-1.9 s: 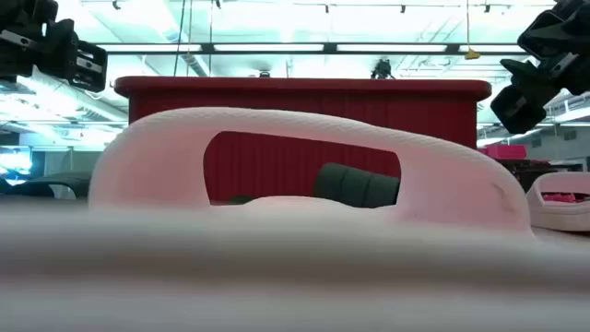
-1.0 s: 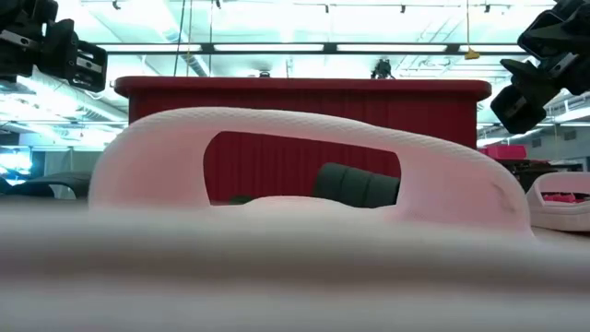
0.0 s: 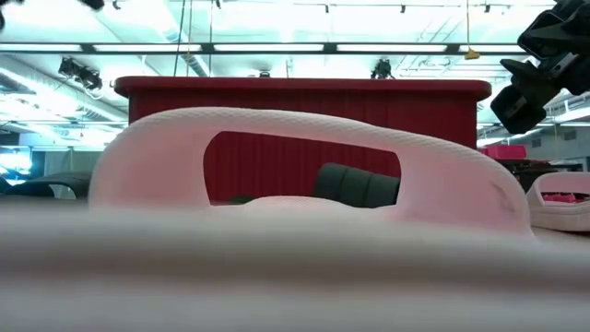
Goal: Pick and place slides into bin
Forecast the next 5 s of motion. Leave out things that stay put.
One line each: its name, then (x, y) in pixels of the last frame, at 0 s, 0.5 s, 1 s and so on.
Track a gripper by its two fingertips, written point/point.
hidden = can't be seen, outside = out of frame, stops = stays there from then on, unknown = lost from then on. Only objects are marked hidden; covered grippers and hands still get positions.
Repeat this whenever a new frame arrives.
pink slide sandal: (579, 204) (579, 204) (579, 204) (579, 204) (579, 204) (579, 204) (579, 204) (580, 204) (580, 205) (581, 192) (580, 157)

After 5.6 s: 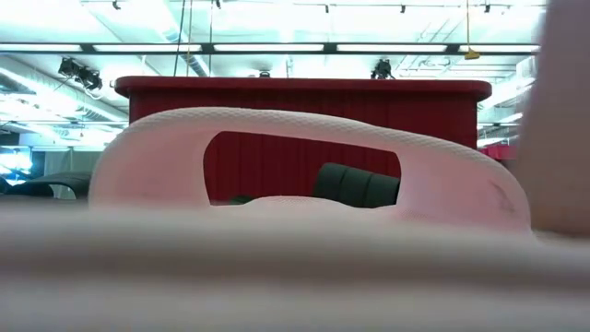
pink slide sandal: (579, 115) hidden (357, 68) hidden hidden hidden hidden hidden hidden hidden hidden
pink slide sandal: (300, 234) (300, 234) (300, 234) (300, 234) (300, 234) (300, 234) (300, 234) (300, 234) (300, 234) (287, 210) (286, 202)
left gripper: outside outside outside outside outside outside outside outside (239, 30)/(221, 0) (258, 115)/(273, 89) (269, 160)/(295, 141)
right gripper: outside outside (372, 27)/(377, 30) (363, 128)/(371, 128) (368, 148)/(375, 148) (368, 152)/(390, 152) (369, 155)/(398, 155) outside outside outside outside

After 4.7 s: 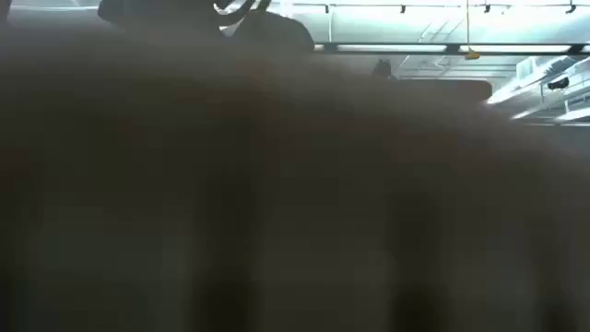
pink slide sandal: (281, 198) (289, 205) (295, 201) (295, 166) (334, 0) hidden hidden hidden hidden hidden (348, 46)
left gripper: (267, 157)/(300, 134) (270, 162)/(292, 146) (272, 166)/(286, 155) outside outside outside outside outside outside outside (309, 17)/(304, 23)

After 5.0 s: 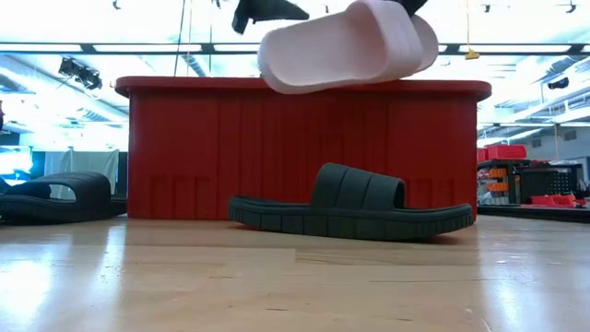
pink slide sandal: (348, 46) (343, 37) (340, 36) (337, 37) (329, 43) (319, 54) (309, 65) hidden hidden hidden hidden
left gripper: (309, 17)/(304, 23) (322, 2)/(302, 25) (324, 9)/(305, 26) (326, 20)/(309, 31) (319, 34)/(308, 38) (307, 51)/(303, 49) (295, 67)/(299, 59) (296, 111)/(301, 104) (300, 140)/(305, 134) (297, 142)/(306, 133) (285, 149)/(310, 130)

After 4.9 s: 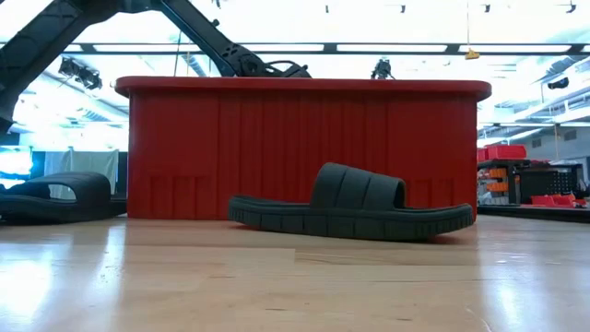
black slide sandal: (351, 207) (351, 207) (351, 207) (351, 207) (351, 207) (351, 207) (351, 207) (351, 207) (351, 207) (351, 207) (393, 150)
left gripper: (285, 148)/(310, 130) (288, 149)/(313, 130) (291, 149)/(317, 131) (293, 149)/(320, 131) outside outside outside (333, 94)/(364, 56) (323, 144)/(353, 116) (327, 178)/(357, 159) (382, 122)/(395, 107)

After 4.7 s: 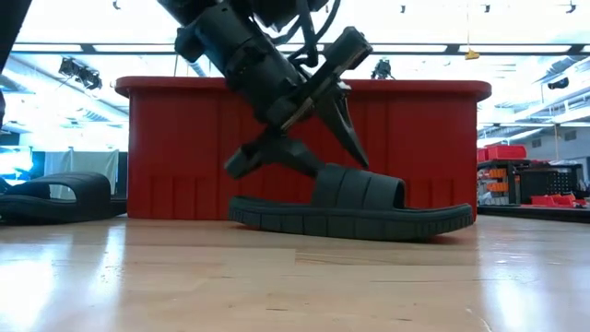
black slide sandal: (351, 207) (421, 112) (347, 48) hidden hidden hidden hidden hidden hidden hidden hidden
left gripper: (337, 183)/(367, 167) (411, 81)/(413, 66) (351, 28)/(353, 21) (296, 53)/(300, 48) (246, 114)/(253, 107) (216, 131)/(224, 122) (214, 143)/(228, 129) (213, 151)/(232, 132) (218, 148)/(242, 123) (295, 80)/(299, 56) outside

